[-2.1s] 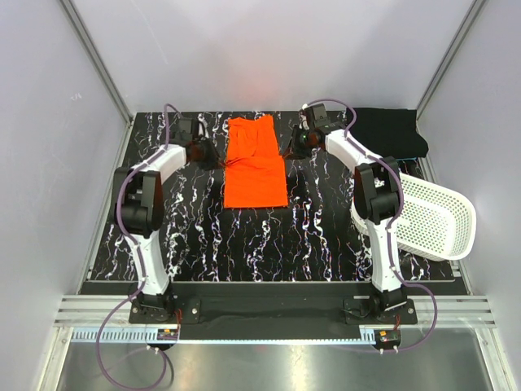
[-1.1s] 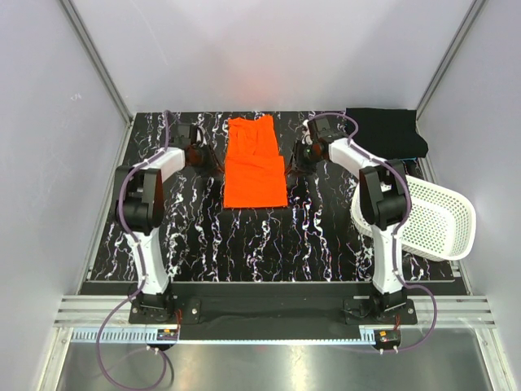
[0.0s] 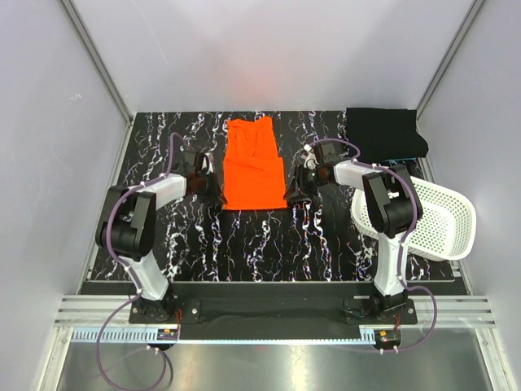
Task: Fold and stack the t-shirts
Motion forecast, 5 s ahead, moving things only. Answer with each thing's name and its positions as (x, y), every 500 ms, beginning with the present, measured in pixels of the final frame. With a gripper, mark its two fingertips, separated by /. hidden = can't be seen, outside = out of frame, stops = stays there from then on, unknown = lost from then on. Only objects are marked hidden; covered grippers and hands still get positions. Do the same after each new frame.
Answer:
orange t-shirt: (252, 167) (251, 172) (248, 178) (247, 179) (247, 179) (247, 179) (246, 180) (246, 182) (248, 185) (252, 188) (253, 188)
robot's left gripper: (226, 202)/(226, 202) (226, 207)/(226, 207) (218, 220)/(222, 219) (213, 210)/(218, 207) (216, 213)/(220, 211) (217, 214)/(220, 213) (221, 214)/(221, 214) (217, 223)/(217, 223) (213, 226)/(217, 225) (225, 188)/(229, 187) (232, 184)/(236, 182)
robot's right gripper: (285, 199)/(291, 200) (287, 203)/(287, 203) (287, 217)/(288, 218) (284, 215)/(289, 217) (281, 212)/(287, 214) (281, 212)/(287, 214) (280, 212)/(285, 213) (281, 214)/(281, 214) (285, 226)/(286, 227) (284, 209)/(285, 209) (276, 190)/(276, 190)

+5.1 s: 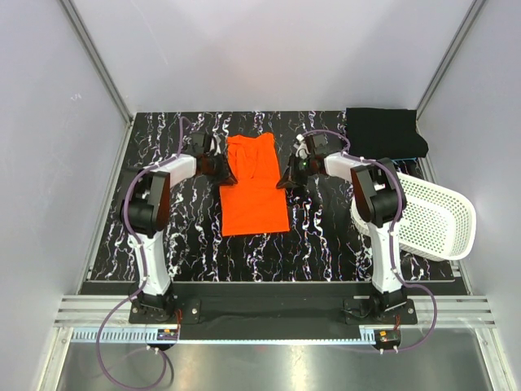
orange t-shirt: (253, 188) (254, 188) (255, 187) (255, 187) (255, 187) (258, 192) (264, 200) (265, 194) (264, 184) (264, 176) (264, 176)
robot's left gripper: (232, 183)/(236, 181) (221, 168)/(228, 166) (220, 238)/(230, 234) (222, 238)/(231, 233) (225, 234)/(230, 232) (228, 238)/(228, 238) (230, 230)/(230, 230) (228, 191)/(228, 191) (234, 150)/(234, 150) (235, 146)/(238, 145) (237, 169)/(242, 168)
robot's right gripper: (278, 187)/(278, 187) (288, 183)/(294, 186) (289, 235)/(298, 240) (285, 228)/(293, 234) (286, 229)/(288, 231) (294, 236)/(294, 236) (304, 231)/(304, 231) (301, 200)/(301, 200) (297, 159)/(297, 159) (294, 154)/(301, 157) (292, 174)/(303, 178)

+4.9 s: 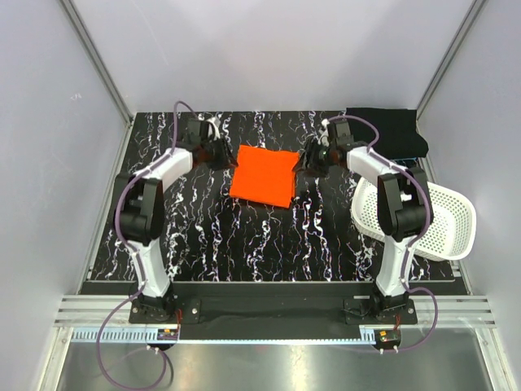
orange t-shirt: (264, 176) (264, 176) (264, 176) (263, 179) (264, 184) (266, 185) (267, 187) (268, 190) stops
robot's left gripper: (233, 166)/(237, 164) (249, 163)/(253, 162) (247, 152)/(251, 150) (249, 152)/(253, 150) (224, 160)/(232, 158) (230, 201)/(238, 199) (240, 201)/(240, 201) (236, 208)/(236, 208) (233, 209)/(240, 208) (225, 161)/(234, 159) (228, 176)/(237, 175)
robot's right gripper: (293, 171)/(304, 175) (289, 186)/(300, 190) (286, 189)/(295, 191) (287, 194)/(288, 194) (292, 199)/(294, 200) (291, 204)/(298, 208) (292, 211)/(292, 211) (298, 215)/(298, 215) (296, 215)/(302, 217) (299, 185)/(299, 185) (283, 180)/(283, 180)

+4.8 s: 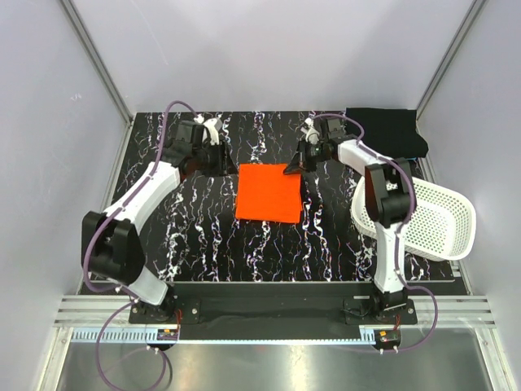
robot's left gripper: (228, 172)/(237, 171) (226, 176)/(236, 176) (222, 174)/(231, 173) (218, 172)/(227, 171) (218, 172)/(227, 170) (218, 172)/(227, 170) (217, 171)/(226, 169) (231, 181)/(238, 179) (247, 199)/(254, 197) (228, 194)/(236, 192) (224, 186)/(232, 185)
robot's right gripper: (285, 173)/(285, 173) (281, 179)/(281, 179) (287, 174)/(287, 174) (292, 161)/(292, 161) (293, 162)/(293, 162) (289, 171)/(289, 171) (289, 164)/(289, 164) (290, 162)/(290, 162) (299, 158)/(302, 159) (299, 159)/(312, 165) (292, 162)/(305, 167)

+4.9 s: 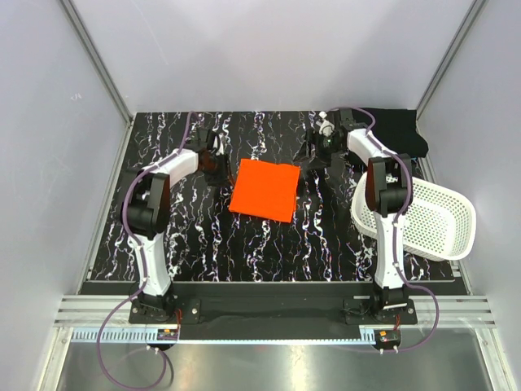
orange t-shirt: (265, 190) (265, 190) (265, 190) (264, 190) (263, 191) (259, 193) (261, 193) (266, 190) (293, 166) (321, 142) (338, 132)
robot's left gripper: (225, 186)/(233, 184) (225, 185)/(233, 183) (227, 188)/(235, 187) (228, 191)/(236, 189) (218, 158)/(228, 158) (218, 173)/(228, 173) (220, 172)/(229, 172) (221, 173)/(230, 172) (226, 175)/(235, 174) stops
robot's right gripper: (294, 162)/(307, 167) (287, 164)/(301, 168) (285, 167)/(298, 172) (285, 168)/(296, 171) (286, 171)/(294, 174) (283, 176)/(283, 176) (291, 172)/(291, 172) (290, 170)/(290, 170) (307, 142)/(307, 142) (334, 115)/(334, 115) (348, 102)/(348, 102)

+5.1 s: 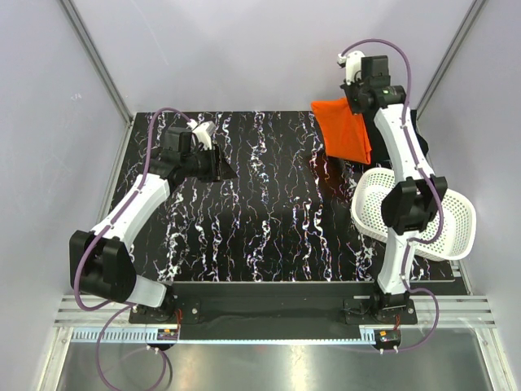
orange t-shirt: (343, 130) (359, 134) (370, 133) (386, 127) (389, 129) stops
robot's left gripper: (227, 176)/(236, 175) (228, 176)/(237, 175) (227, 176)/(237, 175) (228, 176)/(237, 176) (227, 176)/(237, 175) (226, 176)/(236, 175) (224, 174)/(235, 173) (222, 174)/(234, 173) (222, 173)/(234, 173) (206, 158)/(227, 159) (206, 154)/(226, 158)
robot's right gripper: (355, 103)/(355, 103) (378, 106)/(378, 106) (392, 105)/(392, 105) (406, 94)/(406, 94) (408, 99)/(411, 97) (405, 95)/(427, 91) (415, 94)/(422, 94) (406, 118)/(410, 118) (411, 106)/(426, 109) (350, 114)/(373, 123) (338, 152)/(359, 160)

